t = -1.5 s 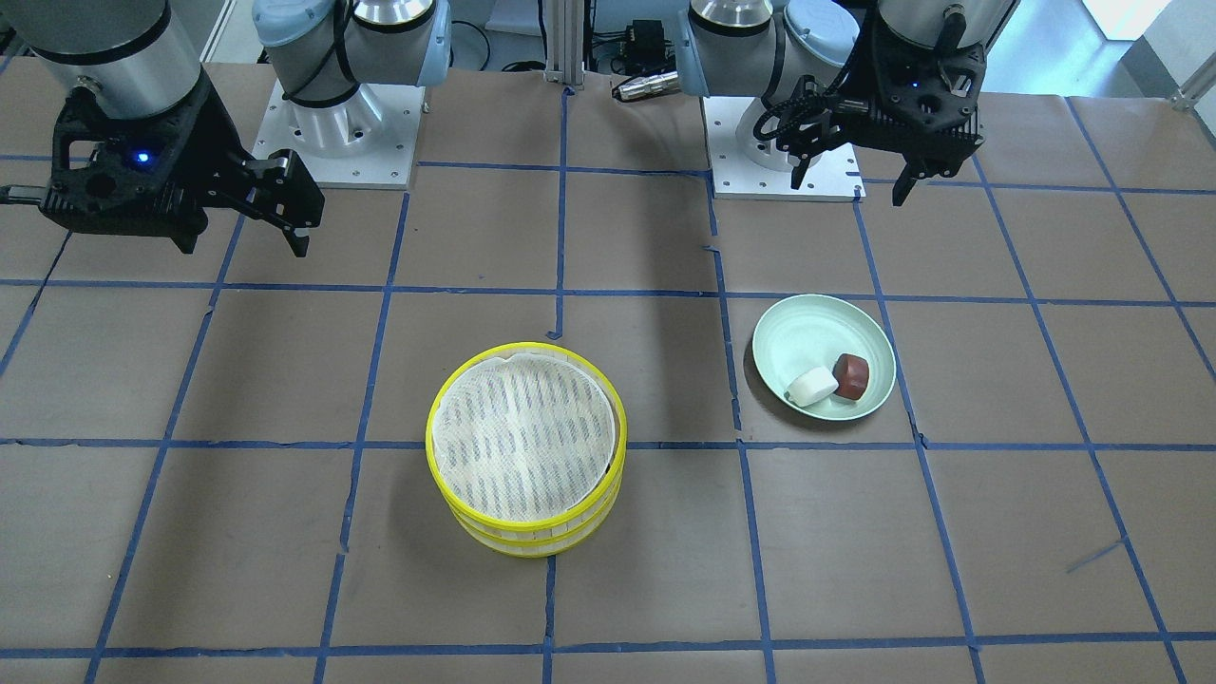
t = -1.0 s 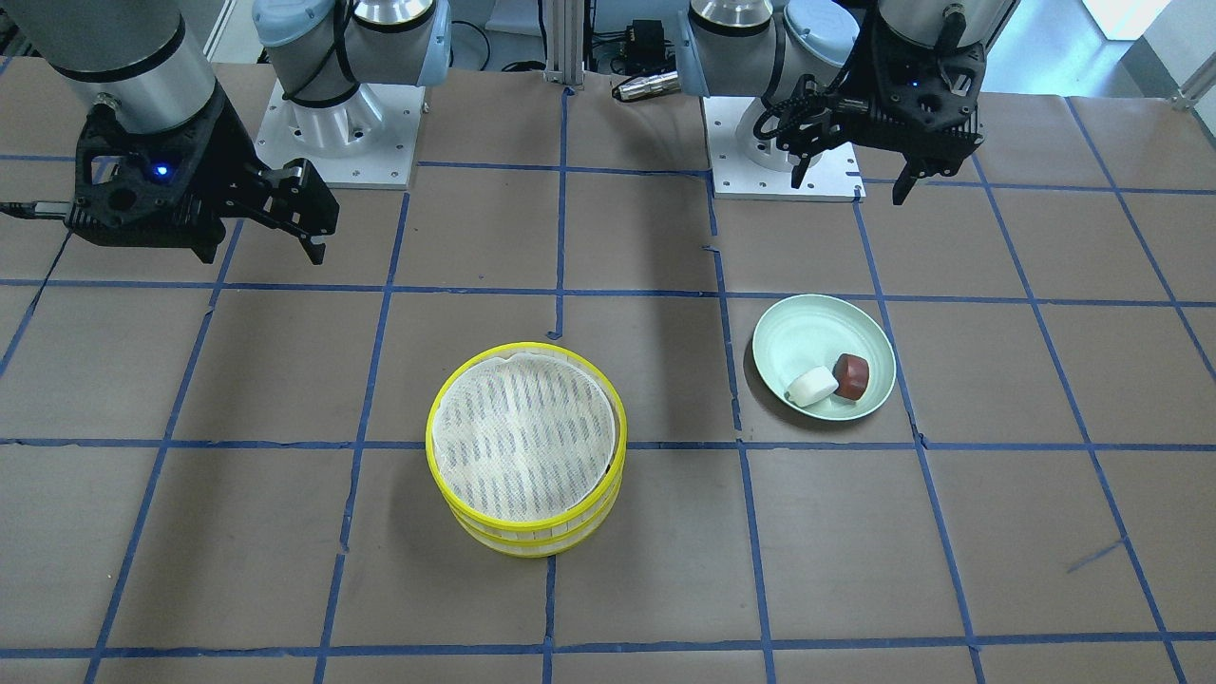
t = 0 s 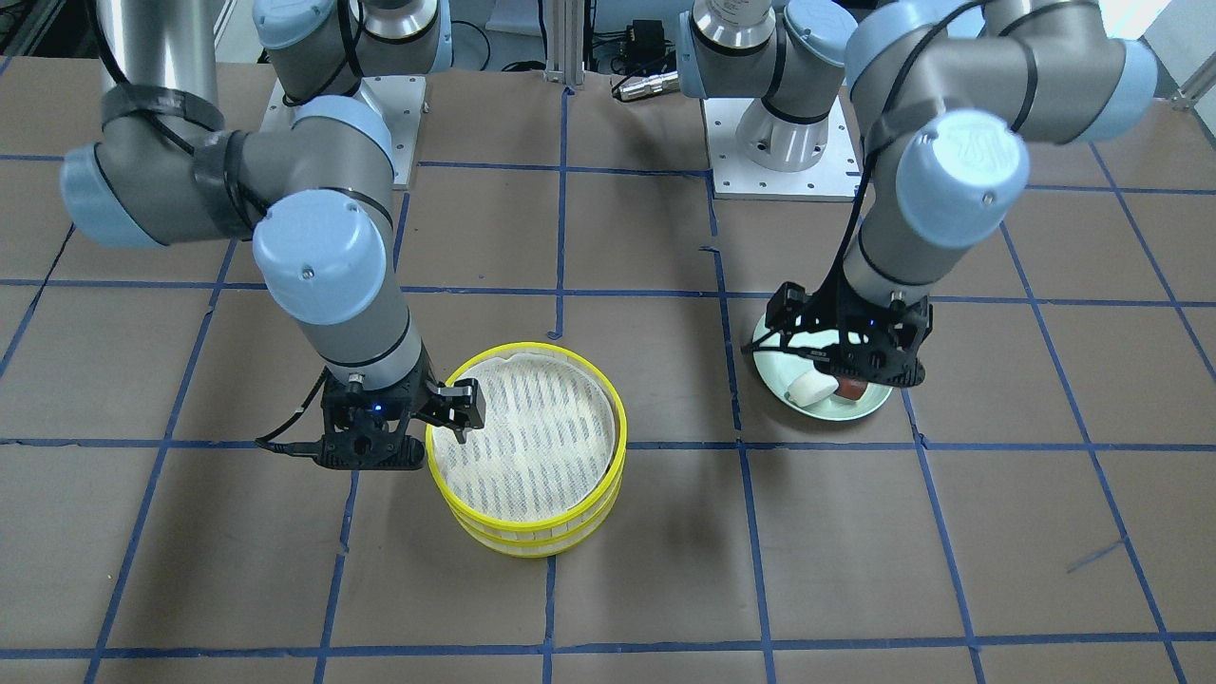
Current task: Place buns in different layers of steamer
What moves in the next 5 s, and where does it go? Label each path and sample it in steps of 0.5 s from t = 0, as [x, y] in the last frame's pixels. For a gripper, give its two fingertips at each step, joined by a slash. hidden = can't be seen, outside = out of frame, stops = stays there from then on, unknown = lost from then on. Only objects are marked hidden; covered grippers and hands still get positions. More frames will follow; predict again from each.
yellow-rimmed steamer layer: [526, 441] [524, 436] [522, 432] [425, 420] [301, 413] [262, 425] [256, 430] [286, 429] [316, 427] [384, 425] [500, 424]
white bun: [811, 386] hidden hidden hidden hidden hidden [651, 404] [583, 430] [515, 457] [477, 471] hidden
robot's left gripper: [863, 361]/[786, 349] [858, 388]/[788, 377] [842, 377]/[777, 367] [825, 374]/[777, 367] [825, 380]/[812, 379] [752, 372]/[744, 371] [613, 409]/[608, 409] [546, 439]/[531, 437] [615, 428]/[543, 416] [769, 365]/[697, 355] [833, 334]/[767, 329]
robot's right gripper: [463, 433]/[389, 433] [445, 432]/[426, 431] [431, 417]/[424, 416] [295, 402]/[287, 402] [163, 434]/[155, 435] [158, 439]/[150, 439] [156, 437]/[149, 437] [158, 433]/[150, 433] [187, 418]/[179, 417] [309, 406]/[302, 404] [427, 390]/[420, 388]

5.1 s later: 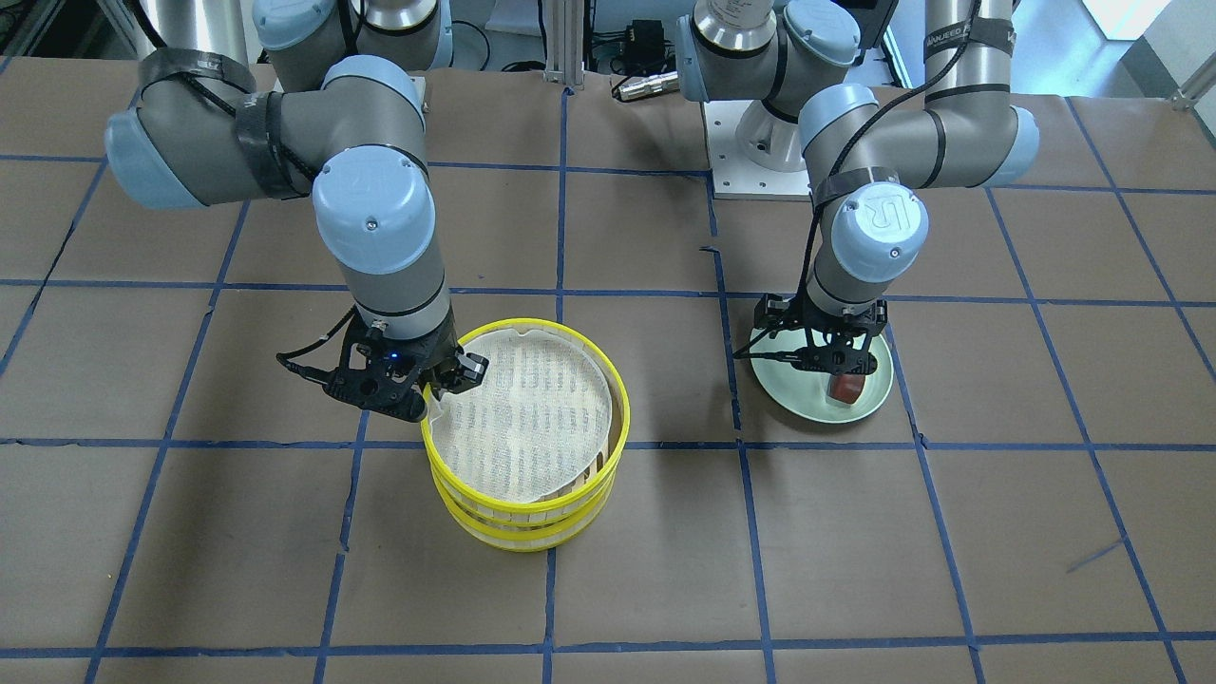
brown bun: [847, 380] [847, 380] [847, 380] [823, 380] [777, 381] [731, 382] [665, 385] [620, 413] [578, 442] [555, 458] [555, 458]
robot's left gripper: [839, 335]/[773, 331] [864, 371]/[798, 367] [875, 381]/[811, 375] [866, 377]/[833, 374] [856, 388]/[847, 387] [801, 375]/[792, 374] [661, 378]/[655, 378] [567, 418]/[555, 419] [585, 424]/[521, 421] [628, 411]/[547, 402] [789, 346]/[706, 332]
robot's right gripper: [437, 390]/[430, 388] [436, 399]/[429, 397] [441, 404]/[434, 402] [439, 405]/[428, 402] [411, 405]/[337, 386] [284, 257]/[184, 247] [345, 220]/[245, 218] [348, 224]/[249, 227] stops

